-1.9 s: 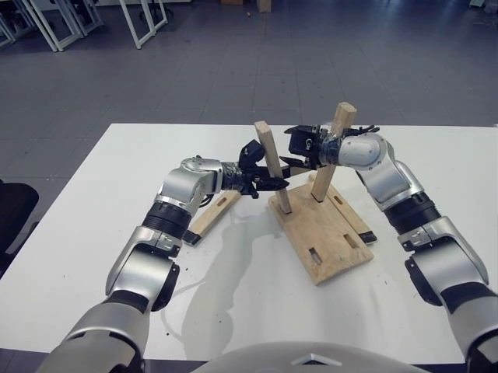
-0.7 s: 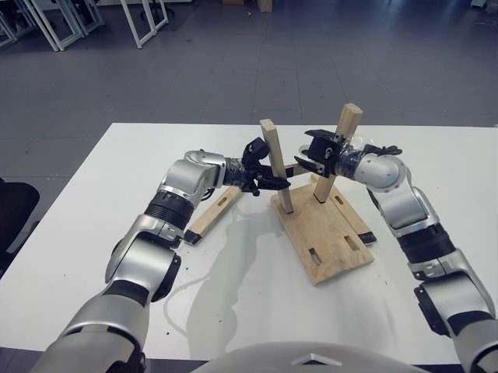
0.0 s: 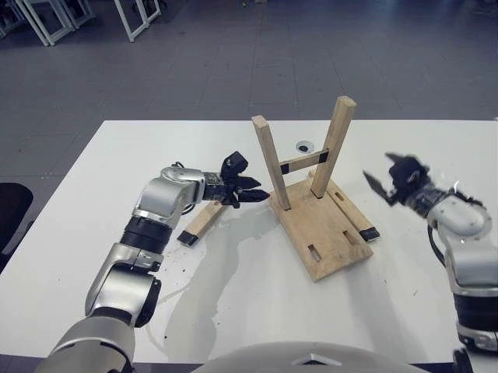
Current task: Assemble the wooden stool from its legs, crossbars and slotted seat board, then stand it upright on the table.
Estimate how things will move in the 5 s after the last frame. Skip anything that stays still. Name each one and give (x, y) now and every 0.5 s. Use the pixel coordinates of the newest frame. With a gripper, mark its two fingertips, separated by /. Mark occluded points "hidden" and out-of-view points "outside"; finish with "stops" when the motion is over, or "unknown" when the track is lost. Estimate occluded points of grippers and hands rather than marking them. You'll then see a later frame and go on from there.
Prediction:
slotted wooden seat board: (320, 228) (305, 232) (284, 234) stops
wooden stool leg: (272, 164) (268, 161) (268, 155) stops
wooden stool leg: (332, 148) (334, 156) (334, 165) stops
short wooden crossbar: hidden (159, 213) (159, 213) (159, 213) (148, 171) (249, 104) (282, 101) (288, 109) (311, 96) (390, 64) (361, 156)
left gripper: (261, 183)/(271, 195) (188, 157)/(203, 162) (177, 195)/(192, 200) (153, 222)/(169, 222) (139, 190)/(155, 190) (220, 132)/(238, 145) (250, 123)/(267, 140) (256, 124)/(273, 143) (250, 139)/(269, 161) (231, 205)/(243, 224) (240, 218)/(250, 239)
right gripper: (385, 154)/(363, 171) (350, 233)/(343, 256) (332, 213)/(321, 235) (352, 195)/(336, 214) (343, 199)/(322, 219) (326, 131)/(309, 135) (323, 79)/(309, 78) (328, 55)/(313, 55) (357, 42)/(339, 48) (436, 21)/(419, 26) (378, 127)/(368, 131)

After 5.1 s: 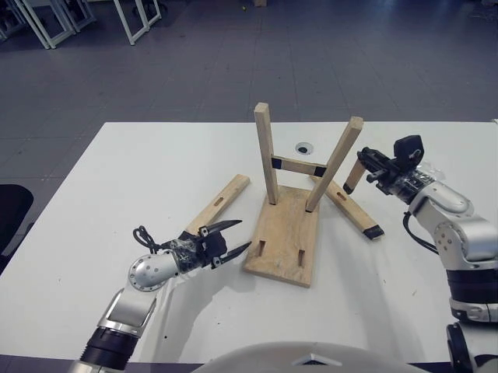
slotted wooden seat board: (284, 234) (286, 234) (296, 232) stops
short wooden crossbar: (356, 174) (348, 181) (352, 182) (364, 179) (375, 175) (384, 173) (384, 173) (384, 174) (383, 175) (384, 175) (420, 101)
wooden stool leg: (345, 204) (346, 204) (350, 205) (360, 203) (369, 201) (377, 199) (377, 200) (378, 200) (377, 200) (377, 200) (392, 126)
left gripper: (242, 221)/(251, 242) (242, 230)/(249, 251) (258, 243)/(263, 266) (258, 239)/(264, 261) (258, 235)/(264, 257) (258, 232)/(264, 253) (258, 230)/(264, 251) (256, 230)/(263, 251) (252, 230)/(260, 250) (252, 230)/(260, 250) (231, 181)/(243, 194)
right gripper: (366, 148)/(357, 152) (358, 155)/(349, 159) (360, 158)/(352, 162) (386, 136)/(373, 139) (412, 114)/(395, 115) (424, 98)/(404, 97) (400, 102)/(382, 103) (413, 130)/(395, 129) (414, 186)/(394, 187) (394, 213)/(374, 215) (410, 160)/(386, 160)

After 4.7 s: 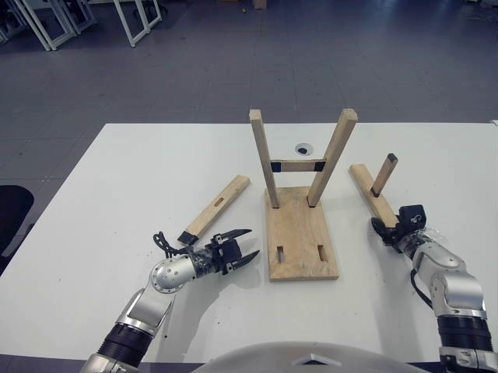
short wooden crossbar: (384, 175) (444, 52) (432, 18) (371, 43) (322, 66) (302, 72) (285, 87) (296, 141) (308, 195) (315, 228) (318, 229)
wooden stool leg: (377, 200) (403, 77) (371, 48) (301, 83) (244, 115) (235, 120) (229, 129) (244, 166) (259, 202) (269, 224) (271, 226)
left gripper: (252, 230)/(260, 250) (217, 148)/(232, 156) (223, 118)/(239, 121) (256, 122)/(270, 124) (281, 128)/(293, 129) (264, 129)/(277, 131) (251, 135)/(263, 138) (263, 169)/(272, 179) (275, 202)/(280, 220) (284, 222)/(287, 244) (287, 222)/(289, 244)
right gripper: (392, 215)/(372, 218) (422, 123)/(395, 122) (404, 105)/(379, 108) (355, 137)/(337, 147) (314, 165)/(302, 181) (312, 183)/(305, 200) (312, 203)/(310, 220) (318, 218)/(315, 237) (324, 234)/(319, 254) (329, 242)/(323, 264) (332, 240)/(325, 260)

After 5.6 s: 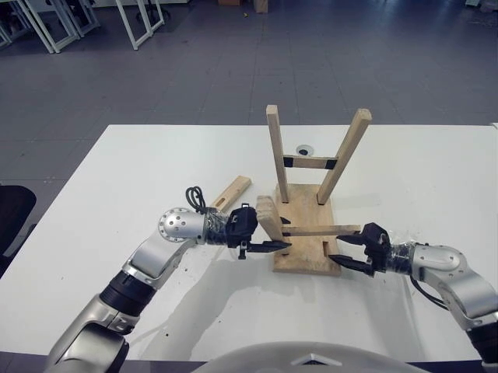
slotted wooden seat board: (304, 228) (304, 228) (304, 228) (302, 228) (279, 214) (279, 212) (279, 211) (281, 211) (290, 211) (293, 211) (285, 214)
wooden stool leg: (279, 155) (279, 155) (279, 154) (272, 155) (239, 148) (238, 146) (240, 145) (243, 145) stops
wooden stool leg: (343, 156) (343, 156) (344, 155) (336, 155) (300, 142) (298, 140) (298, 139) (301, 139) (304, 137) (305, 137) (307, 141)
short wooden crossbar: (310, 162) (310, 162) (310, 162) (303, 162) (269, 152) (268, 150) (268, 148) (272, 149) (276, 149) stops
short wooden crossbar: (321, 231) (321, 231) (321, 229) (319, 230) (293, 211) (292, 207) (292, 205) (297, 204) (318, 203) (324, 202) (301, 210)
wooden stool leg: (275, 228) (276, 226) (275, 225) (272, 228) (250, 213) (250, 210) (250, 207) (255, 208) (279, 212) (287, 213) (259, 213)
wooden stool leg: (215, 210) (215, 210) (215, 210) (215, 210) (212, 211) (213, 210) (213, 210) (213, 210) (213, 210) (213, 210) (167, 92)
left gripper: (290, 222)/(292, 245) (291, 221)/(292, 244) (291, 220)/(292, 242) (265, 225)/(268, 253) (208, 43)/(230, 63) (264, 113)/(281, 137) (299, 142)/(314, 170) (283, 103)/(300, 132) (214, 189)/(234, 202) (195, 224)/(216, 231) (152, 138)/(175, 140)
right gripper: (336, 237)/(328, 256) (336, 237)/(328, 256) (336, 236)/(328, 255) (333, 235)/(324, 254) (307, 214)/(296, 225) (306, 210)/(294, 221) (306, 207)/(294, 218) (312, 206)/(299, 217) (336, 201)/(322, 208) (347, 199)/(332, 205) (335, 219)/(320, 229)

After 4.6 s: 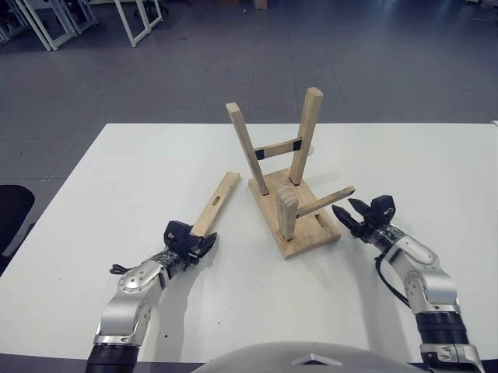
slotted wooden seat board: (293, 211) (283, 214) (279, 215) (259, 218) (258, 218) (258, 218) (258, 218) (258, 218) (258, 218) (259, 217) (262, 213)
wooden stool leg: (248, 149) (246, 146) (246, 145) (250, 140) (250, 140) (250, 140) (250, 140) (250, 140) (250, 140) (251, 139) (255, 137)
wooden stool leg: (305, 137) (307, 141) (308, 143) (307, 155) (307, 155) (307, 155) (307, 155) (307, 155) (307, 155) (308, 155) (311, 152)
short wooden crossbar: (324, 202) (296, 211) (289, 214) (239, 214) (237, 214) (237, 214) (237, 214) (237, 214) (237, 214) (237, 212) (242, 206)
wooden stool leg: (287, 213) (251, 213) (243, 212) (197, 196) (195, 195) (195, 195) (195, 195) (195, 195) (195, 195) (196, 194) (203, 188)
wooden stool leg: (213, 210) (155, 62) hidden hidden (318, 37) (352, 124) (366, 142) (361, 157) (340, 180) (308, 207) (299, 206)
left gripper: (197, 226)/(217, 232) (141, 116)/(164, 117) (134, 0)/(172, 0) (251, 0)/(290, 0) (262, 91)/(289, 105) (272, 173)/(288, 189) (271, 172)/(282, 194) (229, 134)/(238, 156) (116, 111)/(140, 118) (176, 210)/(195, 218) (188, 210)/(207, 218)
right gripper: (348, 199)/(332, 204) (331, 224)/(317, 235) (331, 212)/(317, 225) (288, 229)/(276, 247) (338, 169)/(328, 184) (327, 136)/(321, 153) (306, 154)/(314, 175) (308, 168)/(310, 188) (315, 186)/(305, 202) (289, 210)/(280, 227) (283, 208)/(274, 225)

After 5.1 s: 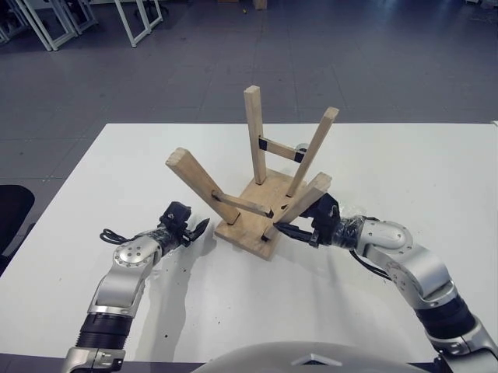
slotted wooden seat board: (263, 212) (279, 197) (281, 192) (283, 189) (284, 189) (285, 190) (285, 188) (287, 186) (293, 184) (295, 186) (296, 186)
wooden stool leg: (256, 136) (271, 124) (276, 120) (281, 117) (281, 118) (283, 119) (282, 118) (284, 116) (296, 113) (299, 116) (302, 115)
wooden stool leg: (312, 152) (323, 139) (329, 135) (333, 131) (333, 132) (334, 133) (333, 132) (335, 130) (347, 128) (349, 130) (352, 130)
short wooden crossbar: (281, 150) (294, 138) (299, 134) (303, 131) (304, 132) (305, 133) (305, 131) (307, 129) (318, 128) (320, 130) (323, 130)
short wooden crossbar: (243, 204) (258, 183) (264, 177) (268, 173) (268, 173) (269, 174) hidden hidden (278, 167) (279, 169) (281, 170)
wooden stool leg: (204, 186) (224, 167) (230, 161) (234, 156) (234, 157) (235, 157) (236, 156) (239, 153) (247, 148) (249, 149) (252, 149)
wooden stool leg: (297, 206) (300, 198) (302, 189) (302, 181) (301, 181) (302, 182) (302, 180) (302, 176) (308, 175) (309, 177) (311, 177)
left gripper: (191, 210)/(209, 218) (119, 90)/(155, 110) (204, 107)/(227, 132) (273, 122)/(285, 152) (280, 134)/(287, 163) (289, 142)/(290, 170) (292, 142)/(292, 169) (290, 136)/(292, 164) (291, 130)/(295, 159) (265, 110)/(272, 136) (132, 0)/(177, 26)
right gripper: (282, 207)/(273, 225) (288, 195)/(279, 212) (290, 188)/(281, 205) (291, 182)/(283, 200) (290, 182)/(282, 200) (291, 183)/(284, 200) (292, 181)/(285, 198) (294, 178)/(286, 195) (300, 176)/(291, 192) (301, 177)/(292, 194) (303, 179)/(295, 195)

